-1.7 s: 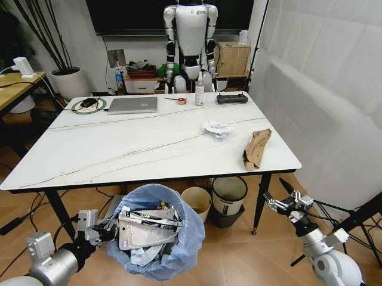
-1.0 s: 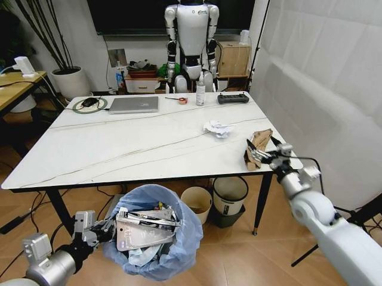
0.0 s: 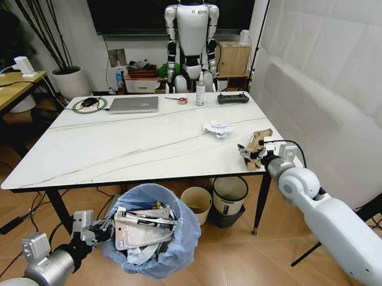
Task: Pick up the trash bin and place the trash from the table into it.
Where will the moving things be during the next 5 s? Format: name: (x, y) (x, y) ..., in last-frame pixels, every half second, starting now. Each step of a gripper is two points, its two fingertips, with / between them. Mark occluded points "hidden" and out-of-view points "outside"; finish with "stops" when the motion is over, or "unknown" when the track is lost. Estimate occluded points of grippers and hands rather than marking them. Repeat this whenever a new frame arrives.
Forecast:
trash bin with blue liner: (152, 231) (151, 231) (150, 231) (149, 230) (149, 230) (150, 230) (152, 229) (153, 228) (150, 226) (144, 225) (141, 223)
crushed brown cardboard box: (257, 148) (257, 148) (257, 148) (245, 141) (248, 133) (244, 112) (225, 94) (183, 98) (118, 117) (87, 142) (83, 159)
robot's left gripper: (120, 211)/(120, 211) (119, 211)/(120, 211) (119, 211)/(119, 211) (118, 211)/(119, 211) (118, 210)/(118, 210) (119, 211)/(120, 211) (121, 210)/(121, 210) (122, 210)/(122, 210) (120, 209)/(120, 208) (115, 209)/(115, 209) (108, 209)/(108, 209)
robot's right gripper: (260, 143)/(240, 144) (259, 149)/(240, 150) (253, 150)/(241, 150) (248, 150)/(247, 150) (253, 143)/(253, 143) (254, 117)/(254, 117) (238, 109)/(238, 109) (204, 114)/(204, 114) (155, 134)/(155, 134) (127, 160)/(127, 160) (134, 172)/(134, 172)

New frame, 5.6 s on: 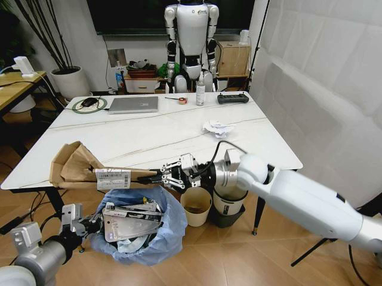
crushed brown cardboard box: (98, 172) (118, 177) (104, 184) (100, 186) (96, 188) (95, 190) (96, 194) (112, 203) (119, 208) (120, 212) (121, 215)
robot's right gripper: (143, 178)/(143, 178) (156, 178)/(156, 178) (146, 186)/(146, 186) (138, 186)/(138, 186) (138, 190)/(138, 190) (137, 195)/(137, 195) (137, 196)/(137, 196) (138, 190)/(138, 203) (142, 178)/(140, 209) (181, 149)/(171, 172) (219, 126)/(204, 136)

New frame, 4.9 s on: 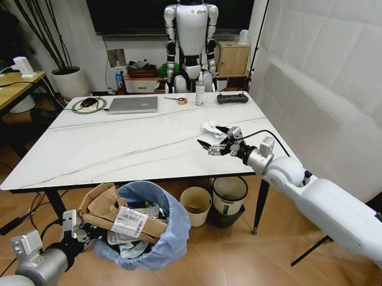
crumpled white paper: (218, 129) (218, 129) (218, 129) (218, 129) (218, 129) (217, 128) (216, 125) (216, 122) (216, 119) (201, 107) (155, 113)
robot's right gripper: (216, 128)/(201, 141) (225, 114)/(210, 124) (222, 122)/(208, 130) (227, 124)/(213, 133) (227, 125)/(213, 135) (229, 128)/(217, 136) (227, 131)/(222, 134) (222, 132)/(222, 132) (220, 126)/(220, 126) (206, 115)/(206, 115) (164, 124)/(164, 125)

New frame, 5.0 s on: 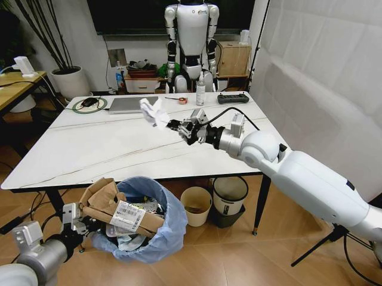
trash bin with blue liner: (140, 220) (139, 217) (140, 217) (140, 217) (140, 217) (140, 216) (140, 215) (138, 214) stops
crumpled white paper: (155, 113) (114, 147) (105, 170) (116, 180) (115, 181) (117, 179) (119, 174) (116, 170) (117, 176) (119, 184) (118, 181)
robot's left gripper: (108, 207)/(108, 207) (108, 205)/(108, 205) (108, 204)/(108, 204) (108, 204)/(108, 204) (108, 204)/(108, 204) (108, 203)/(108, 203) (108, 202)/(108, 202) (107, 202)/(107, 202) stops
robot's right gripper: (164, 124)/(164, 125) (132, 157)/(132, 157) (121, 180)/(121, 180) (129, 188)/(129, 188) (128, 191)/(128, 191) (128, 191)/(128, 191) (128, 192)/(128, 192) (127, 178)/(127, 179) (128, 194)/(128, 194) (132, 193)/(132, 193) (129, 189)/(129, 189)

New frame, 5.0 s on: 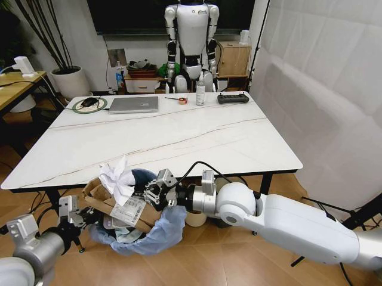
crumpled white paper: (118, 181) (118, 172) (120, 178) (121, 175) (121, 173) (120, 172) (119, 170) (118, 169) stops
robot's right gripper: (129, 189)/(129, 189) (130, 182)/(129, 182) (132, 188)/(132, 188) (133, 184)/(130, 190) (135, 181)/(129, 192) (136, 180)/(129, 193) (139, 179)/(130, 196) (143, 176)/(130, 201) (145, 174)/(131, 200) (150, 173)/(137, 199) (158, 169)/(145, 193)

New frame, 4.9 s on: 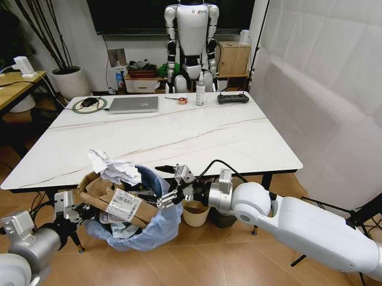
robot's right gripper: (155, 171)/(142, 195) (163, 168)/(149, 191) (174, 161)/(161, 184) (196, 153)/(181, 173) (225, 146)/(208, 162) (262, 138)/(243, 145) (282, 141)/(262, 145) (291, 152)/(270, 156) (310, 159)/(287, 162) (314, 165)/(290, 169) (313, 166)/(290, 169)

